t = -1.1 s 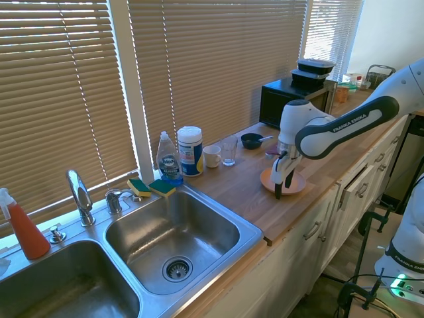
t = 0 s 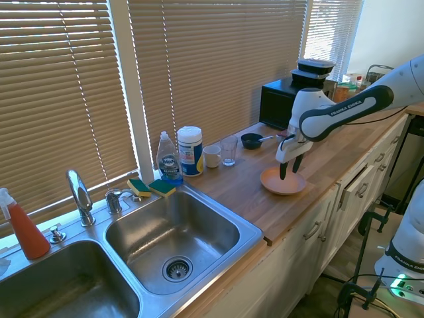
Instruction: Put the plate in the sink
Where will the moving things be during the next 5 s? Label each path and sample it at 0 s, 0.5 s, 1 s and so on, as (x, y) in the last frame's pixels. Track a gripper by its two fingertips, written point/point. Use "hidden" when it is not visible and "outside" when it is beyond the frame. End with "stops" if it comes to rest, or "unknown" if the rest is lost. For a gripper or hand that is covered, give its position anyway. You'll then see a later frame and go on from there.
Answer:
orange plate: (283, 182) (283, 182) (283, 182) (282, 182) (280, 182) (278, 183) (270, 181) (256, 178) (236, 183) (211, 199) (184, 221)
gripper: (295, 172)/(283, 179) (298, 169)/(287, 173) (295, 174)/(286, 178) (293, 176)/(287, 178) (289, 178)/(286, 179) (286, 178)/(286, 178) (282, 173)/(282, 173) (268, 168)/(268, 168) (254, 171)/(254, 171) (212, 190)/(212, 190) (184, 212)/(184, 212)

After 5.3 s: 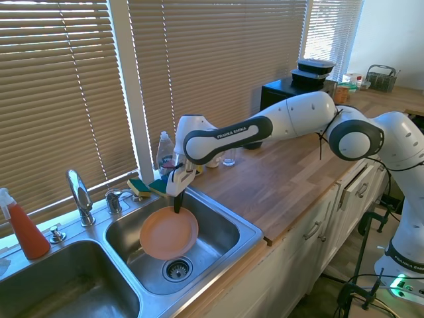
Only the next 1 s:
orange plate: (169, 233) (167, 252) (166, 264)
gripper: (177, 215)/(177, 215) (174, 234)/(174, 234) (172, 247)/(172, 247)

